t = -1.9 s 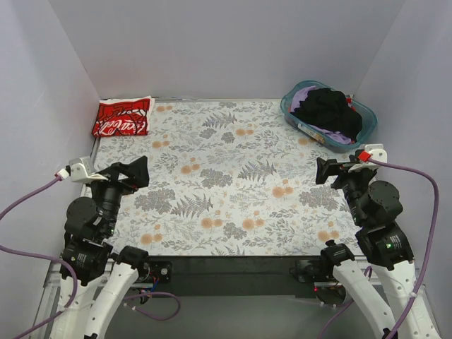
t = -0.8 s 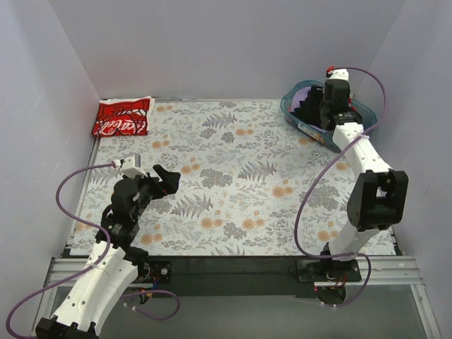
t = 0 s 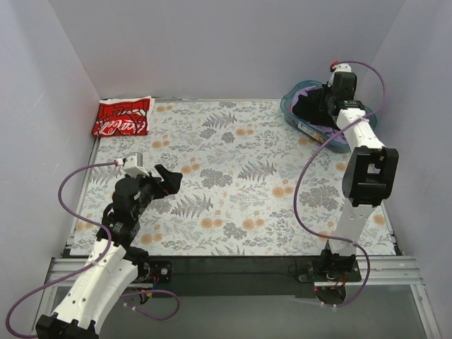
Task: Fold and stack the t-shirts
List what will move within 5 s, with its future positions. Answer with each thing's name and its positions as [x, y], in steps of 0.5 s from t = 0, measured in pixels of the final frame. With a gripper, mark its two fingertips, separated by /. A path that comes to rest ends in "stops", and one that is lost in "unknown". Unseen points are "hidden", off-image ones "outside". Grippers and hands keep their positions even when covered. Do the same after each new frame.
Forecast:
black t-shirt: [326, 109] [343, 84] [243, 136] [213, 164] [208, 174] stops
robot's left gripper: [160, 178]/[181, 173] [160, 177]/[181, 172] [159, 177]/[180, 172] [155, 175]/[176, 170] [160, 185]/[180, 177] [151, 198]/[167, 185] [145, 199]/[158, 187] [147, 193]/[157, 185] [146, 195]/[156, 185] [148, 194]/[154, 188] [149, 187]/[151, 185]
robot's right gripper: [326, 103]/[326, 103] [353, 43]/[353, 43] [229, 81]/[229, 81] [256, 123]/[256, 123] [286, 163]/[301, 162] [257, 181]/[268, 177] [254, 185]/[264, 180] stops

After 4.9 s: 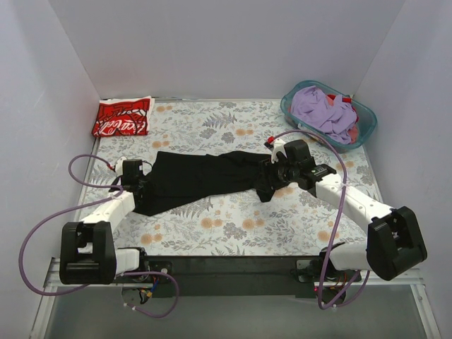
black t-shirt: [206, 177] [206, 177] [206, 177] [206, 177] [202, 177] [206, 180] [208, 181] [208, 181] [208, 181] [208, 181] [204, 189]
robot's left gripper: [149, 190]/[152, 187] [149, 186]/[151, 184] [143, 180]/[144, 179] [141, 180]/[143, 179] [136, 174]/[138, 173] [136, 180]/[138, 179] [138, 184]/[139, 183] [138, 183]/[139, 182] [138, 183]/[139, 182] [137, 182]/[139, 181] [125, 166]/[127, 164]
robot's right gripper: [255, 186]/[265, 182] [258, 185]/[269, 180] [274, 182]/[286, 181] [276, 177]/[289, 177] [280, 168]/[280, 168] [294, 201]/[300, 202] [274, 190]/[282, 190] [262, 183]/[269, 180] [262, 182]/[268, 178] [264, 184]/[264, 184] [273, 230]/[274, 230]

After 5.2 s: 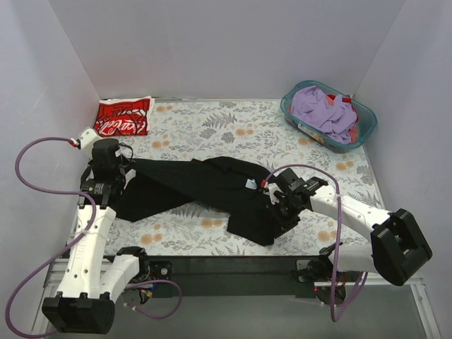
black t-shirt: [202, 193] [206, 193] [206, 186] [206, 180] [206, 181] [206, 181] [206, 181] [192, 170] [210, 135] [241, 157] [233, 192]
robot's left gripper: [120, 160]/[122, 158] [131, 179]/[132, 178] [138, 176]/[140, 174] [142, 164]/[144, 162] [142, 180]/[144, 179] [143, 181]/[145, 179] [143, 180]/[145, 179] [141, 149]/[142, 147] [92, 82]/[94, 80] [37, 101]/[39, 99] [121, 109]/[122, 107]
robot's right gripper: [274, 236]/[276, 235] [267, 203]/[272, 202] [273, 174]/[278, 174] [277, 160]/[288, 159] [284, 201]/[294, 201] [282, 203]/[289, 202] [285, 203]/[285, 203] [288, 151]/[288, 151] [340, 80]/[340, 80] [445, 83]/[445, 83] [321, 76]/[321, 76]

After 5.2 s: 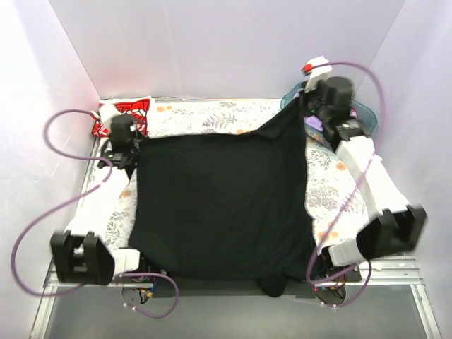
robot's left gripper: [136, 134]/[137, 133] [143, 152]/[145, 150] [141, 146]/[143, 145] [139, 148]/[140, 147] [140, 162]/[142, 160] [139, 163]/[140, 162] [139, 177]/[143, 173] [140, 159]/[149, 150] [146, 168]/[155, 161] stops
robot's right gripper: [298, 98]/[298, 98] [282, 118]/[282, 118] [283, 118]/[283, 118] [288, 138]/[288, 138] [288, 161]/[288, 161] [288, 167]/[288, 167] [284, 184]/[292, 186] [289, 141]/[297, 145] [285, 144]/[291, 148] [288, 148]/[288, 148] [304, 147]/[304, 147]

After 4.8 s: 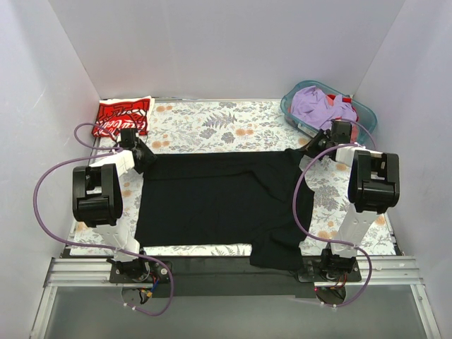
robot's left gripper: [147, 168]/[154, 161] [148, 167]/[155, 160] [148, 167]/[157, 158] [144, 168]/[153, 159] [142, 168]/[152, 160] [140, 169]/[149, 161] [139, 169]/[149, 161] [139, 169]/[151, 160] [137, 169]/[150, 159] [144, 175]/[158, 165] [148, 181]/[162, 171]
robot's right gripper: [300, 150]/[300, 150] [305, 145]/[306, 146] [310, 145]/[316, 148] [300, 165]/[306, 168] [291, 159]/[295, 161] [298, 159]/[298, 159] [307, 159]/[307, 159] [301, 145]/[306, 147] [258, 162]/[263, 160] [255, 179]/[257, 178] [259, 170]/[262, 169]

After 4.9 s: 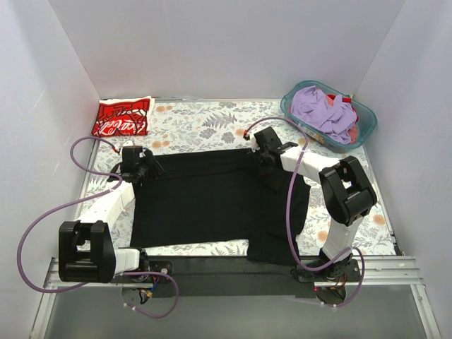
robot's left gripper: [148, 181]/[162, 171] [149, 181]/[164, 171] [149, 178]/[163, 168] [152, 171]/[165, 162] stops
robot's right gripper: [259, 170]/[261, 169] [259, 174]/[265, 170] [279, 164]/[288, 163] [280, 172]/[286, 174] [279, 175]/[284, 177] [281, 175]/[281, 175] [284, 176]/[284, 176] [286, 172]/[290, 174] [289, 149]/[293, 151] [286, 152]/[289, 153] [298, 146]/[298, 146]

